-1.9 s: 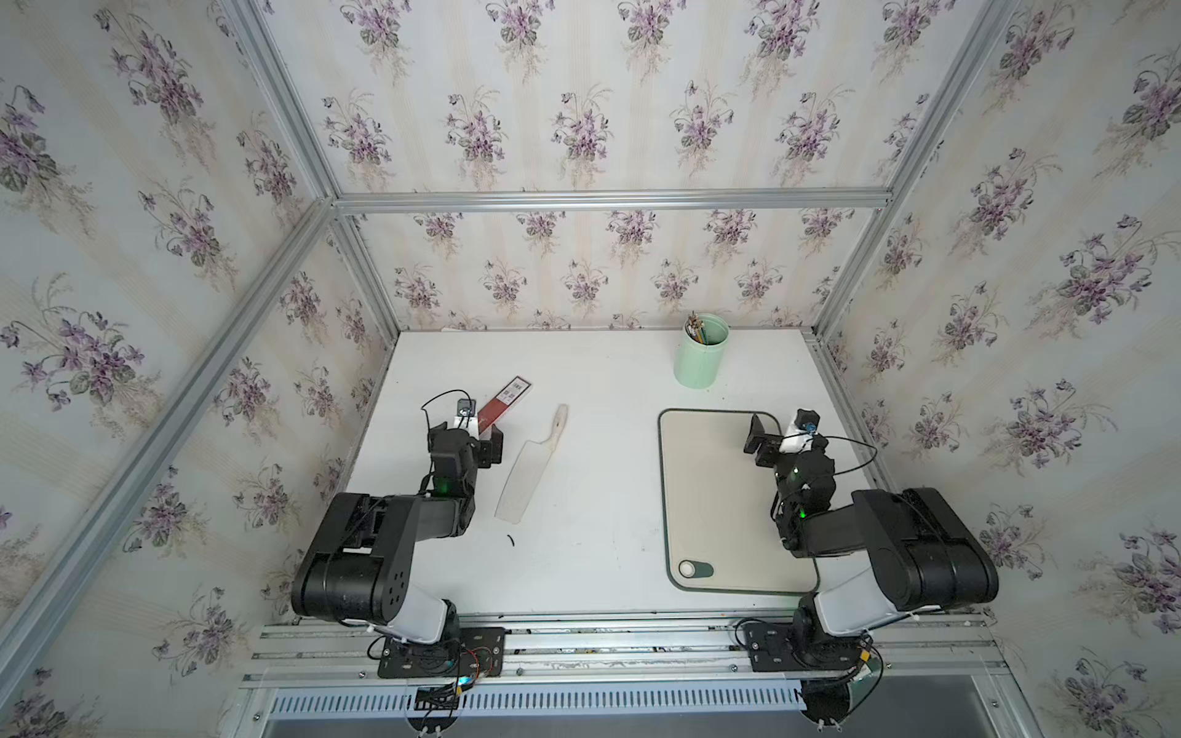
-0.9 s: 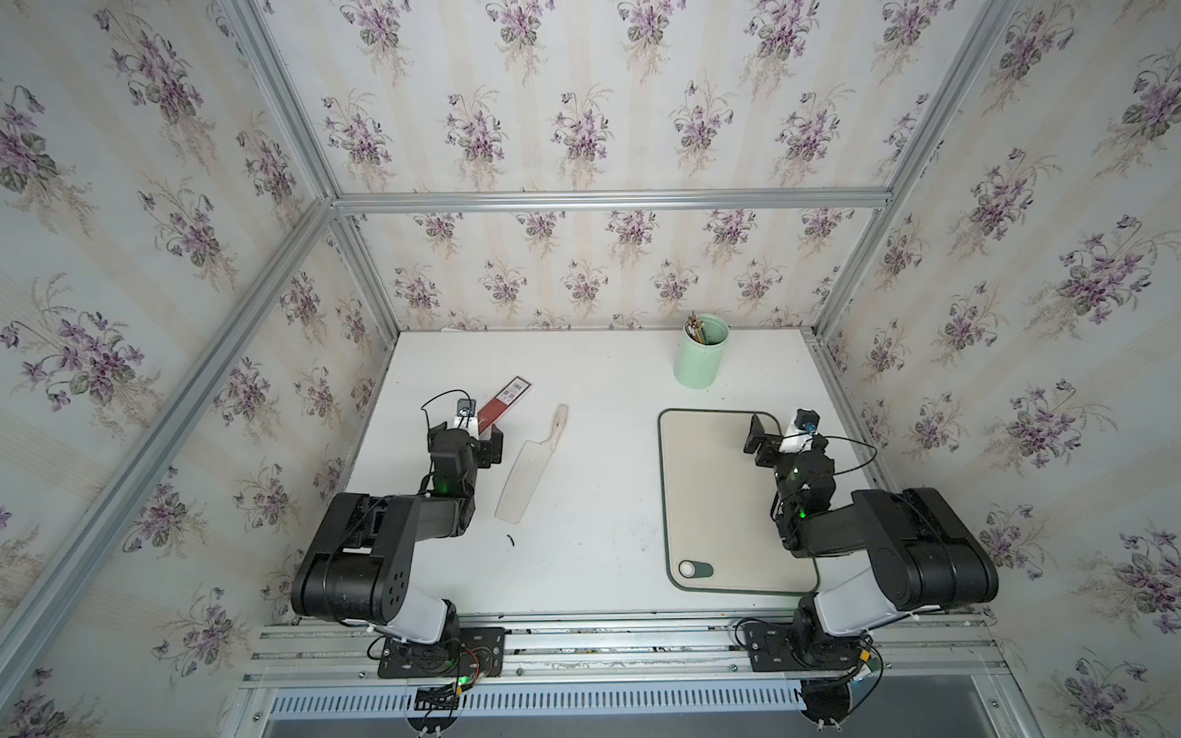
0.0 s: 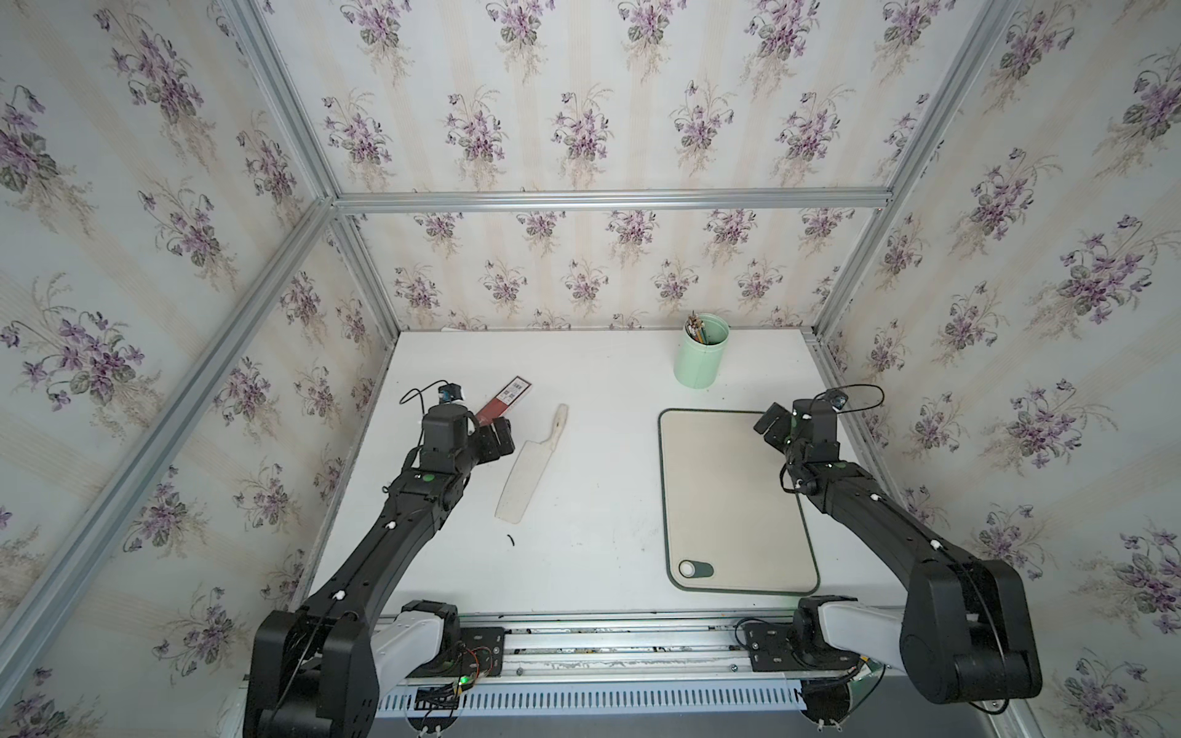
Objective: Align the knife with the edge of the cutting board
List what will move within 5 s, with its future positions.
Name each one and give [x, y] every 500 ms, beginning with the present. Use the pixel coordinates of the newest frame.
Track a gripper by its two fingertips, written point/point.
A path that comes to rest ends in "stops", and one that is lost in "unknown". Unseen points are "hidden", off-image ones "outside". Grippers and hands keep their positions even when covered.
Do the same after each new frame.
beige cutting board with green rim: [731, 496] [731, 496] [731, 496] [649, 491] [599, 492] [589, 494] [589, 494] [598, 503] [613, 507] [606, 492] [603, 492]
cream knife: [531, 465] [531, 465] [531, 465] [531, 465] [523, 458] [512, 447] [511, 446] [511, 446] [511, 445] [508, 439] [506, 435]
robot's left gripper: [464, 435]/[507, 423] [591, 507]/[632, 520] [625, 532]/[666, 552] [576, 506]/[619, 513] [540, 473]/[583, 477] [516, 489]/[562, 487] [482, 559]/[528, 545] [497, 544]/[543, 531] [514, 505]/[558, 498] [508, 481]/[552, 476] [508, 469]/[551, 463]
robot's right gripper: [770, 410]/[809, 438] [786, 460]/[818, 497] [775, 469]/[801, 503] [692, 487]/[717, 513] [626, 525]/[655, 539] [638, 458]/[681, 463] [640, 416]/[677, 420] [654, 465]/[684, 470] [671, 486]/[701, 494] [663, 481]/[695, 489] [658, 488]/[694, 493]

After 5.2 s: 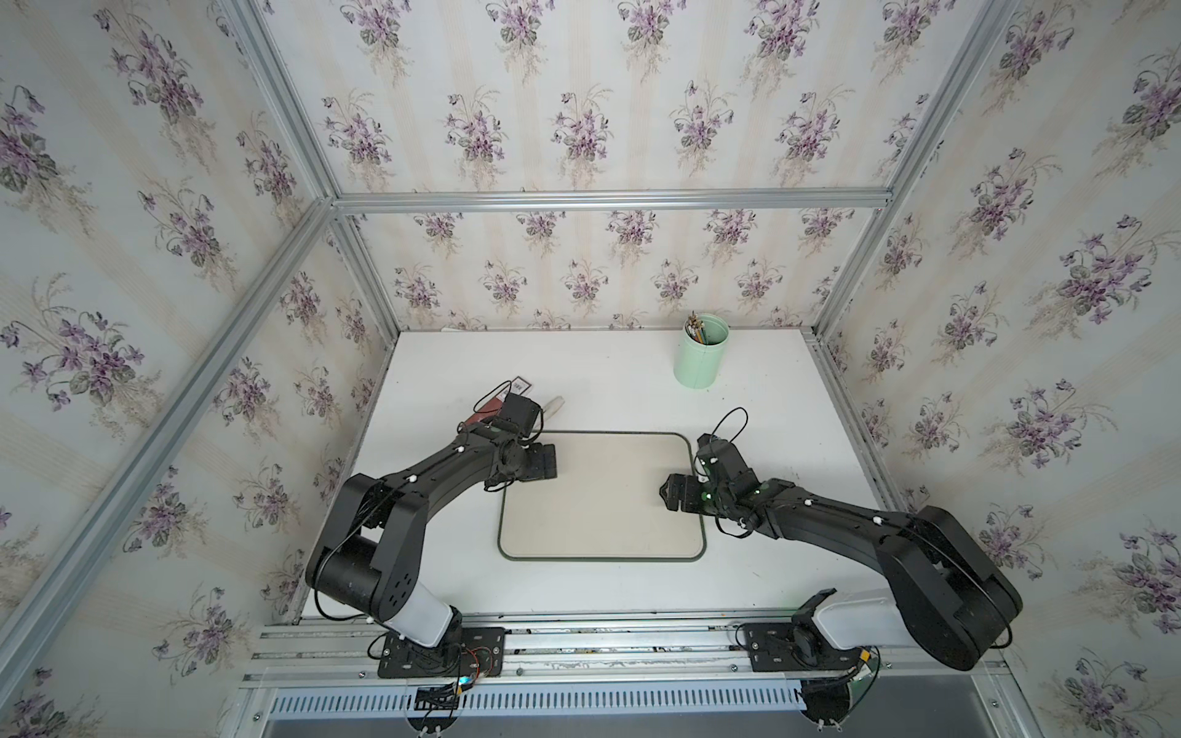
cream knife: [506, 435] [500, 434] [500, 434] [500, 434] [502, 431] [504, 428] [525, 406] stops
robot's left gripper: [510, 474]/[553, 468] [516, 471]/[557, 462] [490, 482]/[532, 469] [440, 500]/[479, 471] [437, 494]/[470, 462] [460, 454]/[489, 428] [503, 442]/[534, 423] [525, 401]/[558, 388] [553, 367]/[589, 371] [552, 372]/[583, 380] [567, 384]/[579, 388]
robot's right gripper: [659, 491]/[696, 496] [645, 485]/[682, 487] [625, 442]/[659, 444] [562, 420]/[593, 421] [538, 419]/[567, 422] [535, 408]/[564, 414] [595, 390]/[622, 401] [603, 398]/[632, 402] [641, 423]/[671, 430] [651, 440]/[682, 448] [653, 441]/[685, 449]

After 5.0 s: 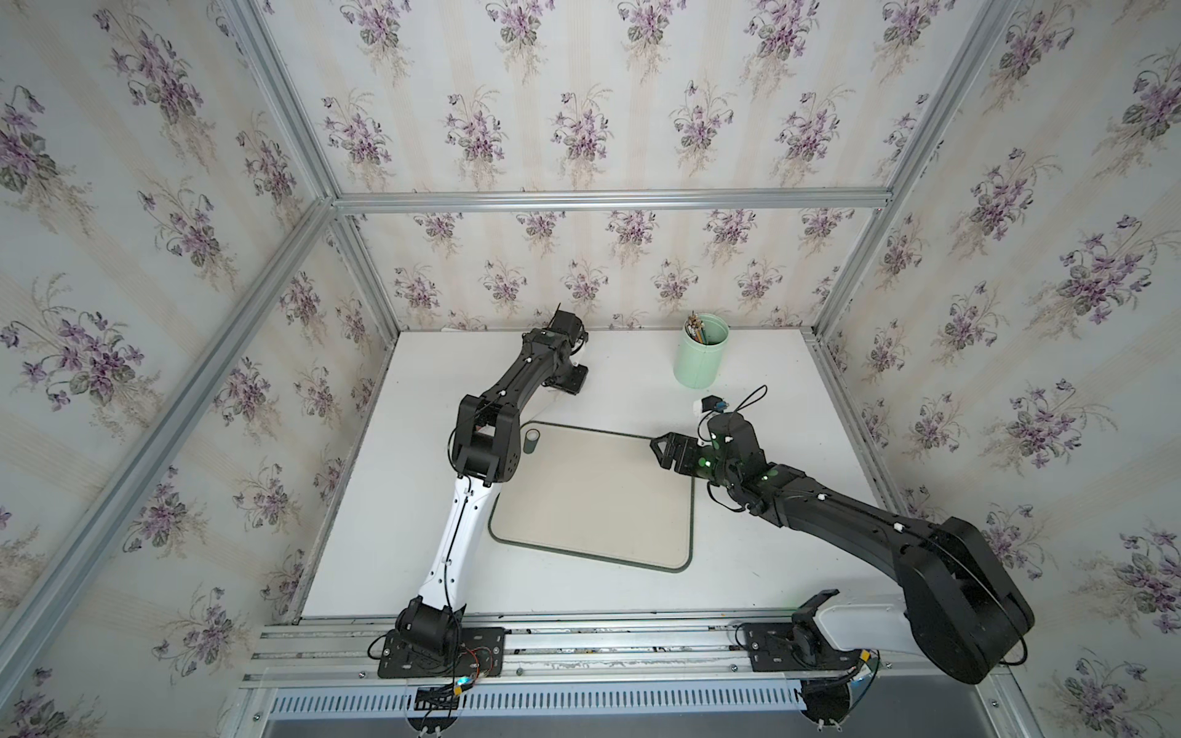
beige cutting board with green rim: [596, 494] [606, 503] [614, 512] [616, 517] [613, 515] [603, 509] stops
cream knife: [530, 400] [550, 405] [568, 419] [583, 469] [596, 523] [611, 531] [646, 531] [654, 533] [652, 522] stops
robot's left gripper: [566, 383]/[579, 388] [591, 399]/[597, 404] [621, 416]/[624, 424] [649, 463]/[648, 474] [651, 557]/[646, 569] [641, 563]/[637, 574] [669, 575]/[661, 585] [674, 582]/[660, 598] [668, 514]/[657, 560] [571, 503]/[609, 542] [507, 564]/[552, 567]
robot's right gripper: [653, 441]/[684, 449] [664, 439]/[697, 448] [677, 436]/[709, 447] [699, 431]/[730, 446] [691, 469]/[720, 484] [665, 443]/[690, 459] [684, 444]/[711, 462] [681, 441]/[707, 459] [681, 440]/[706, 458] [679, 441]/[704, 458] [670, 456]/[695, 471]

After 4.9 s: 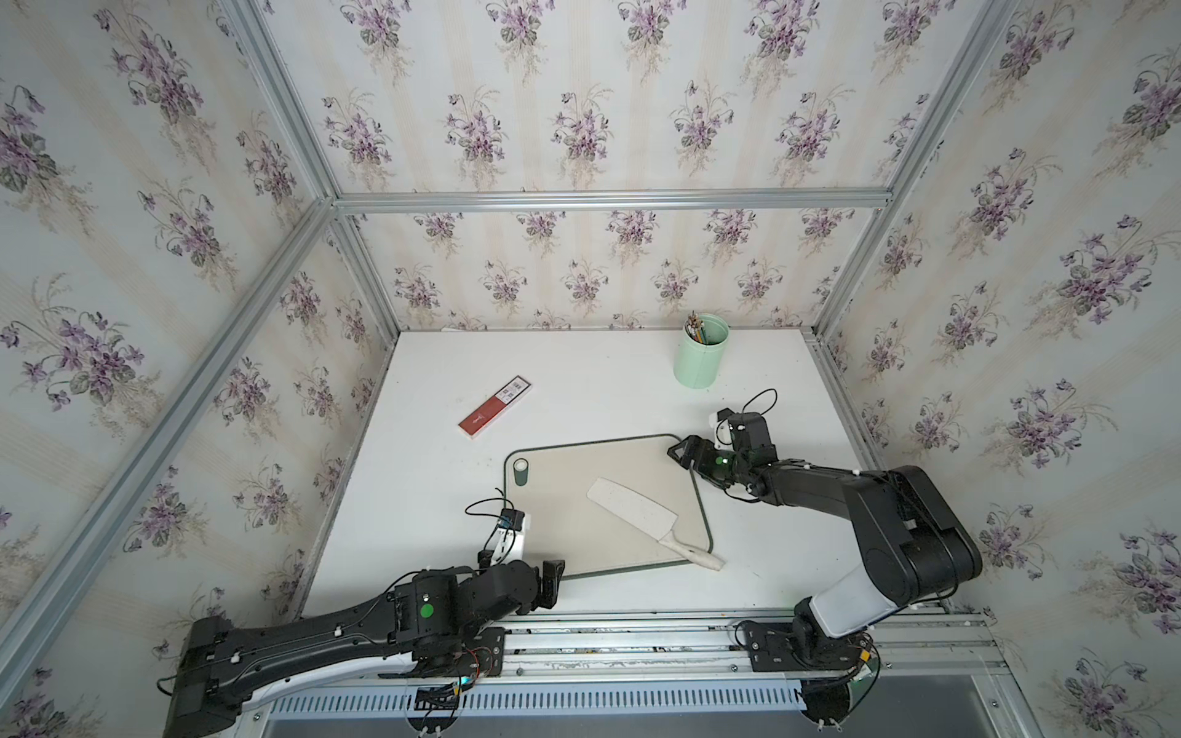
beige cutting board with green rim: [603, 506] [603, 506] [603, 482] [608, 452] stops
cream knife: [651, 520] [651, 520] [645, 501] [645, 472] [650, 470] [650, 470] [650, 470] [651, 472] [657, 469] [668, 477] [675, 492]
robot's left gripper: [518, 555]/[562, 564] [485, 556]/[530, 542] [506, 499]/[545, 490] [518, 463]/[554, 457] [519, 465]/[559, 459] [502, 459]/[544, 450] [495, 492]/[538, 486] stops
robot's right gripper: [670, 453]/[695, 468] [667, 457]/[693, 472] [663, 443]/[689, 458] [665, 420]/[694, 435] [665, 420]/[696, 435] [673, 423]/[708, 434] [651, 488]/[684, 485] [658, 496]/[679, 491] [661, 493]/[672, 491] [663, 499]/[675, 499] [671, 519]/[683, 520]

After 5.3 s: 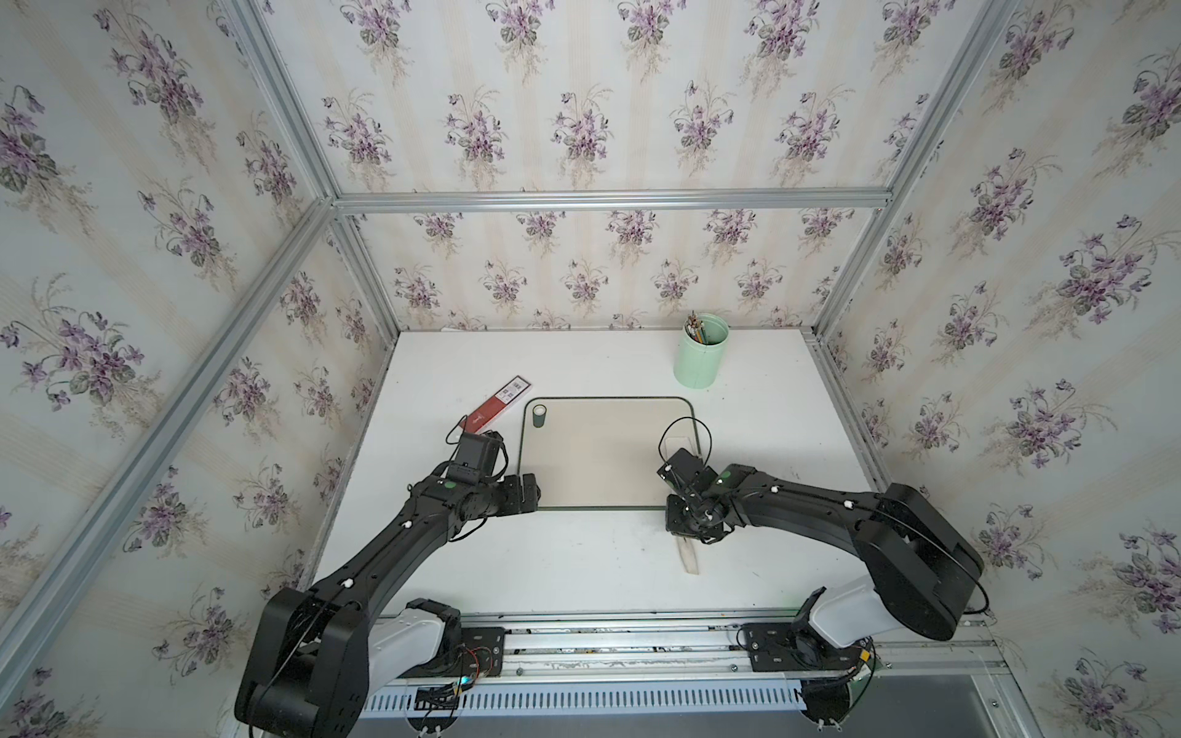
robot's right gripper: [674, 524]/[686, 526] [672, 519]/[684, 521] [672, 514]/[683, 516] [674, 515]/[685, 517] [677, 519]/[689, 521] [677, 519]/[688, 521] [669, 516]/[691, 520] [675, 518]/[689, 520] [678, 519]/[691, 521] [671, 515]/[693, 520] [670, 497]/[708, 504]

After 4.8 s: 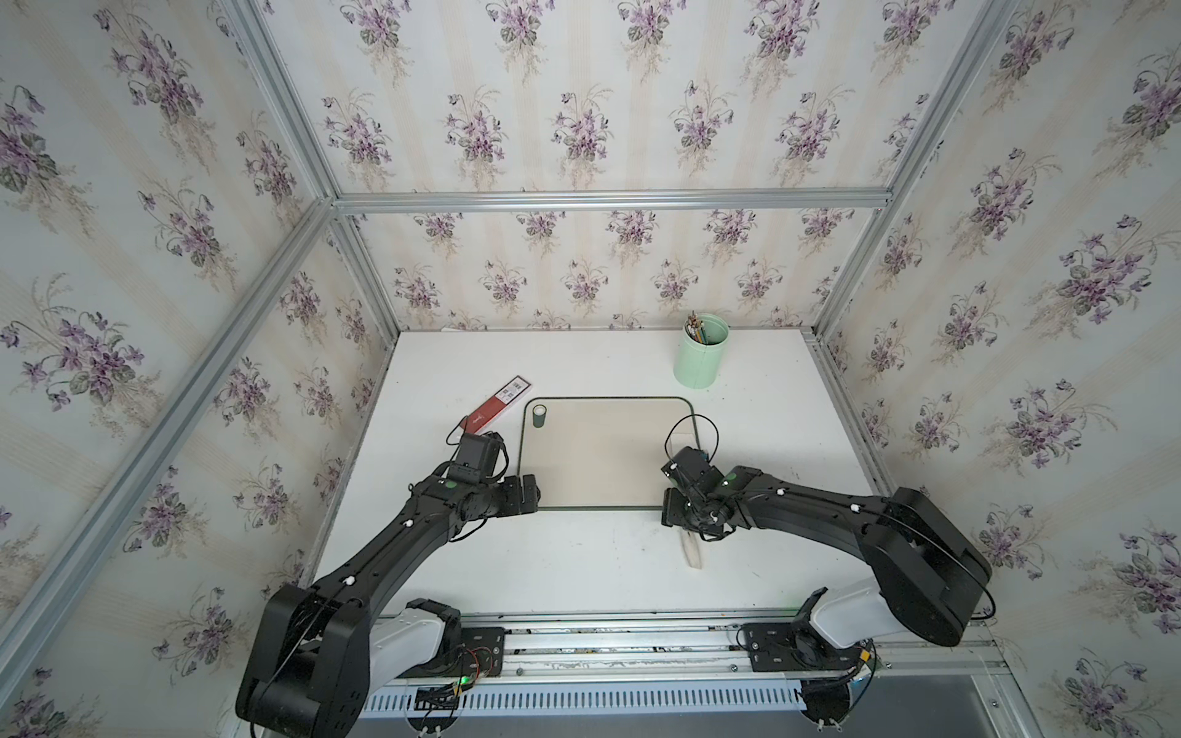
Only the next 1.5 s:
robot's left gripper: [496, 501]/[538, 495] [480, 478]/[525, 473] [439, 460]/[487, 458] [451, 437]/[495, 441]
robot's right gripper: [665, 512]/[696, 519] [703, 441]/[744, 449] [766, 456]/[812, 469] [771, 438]/[813, 449]

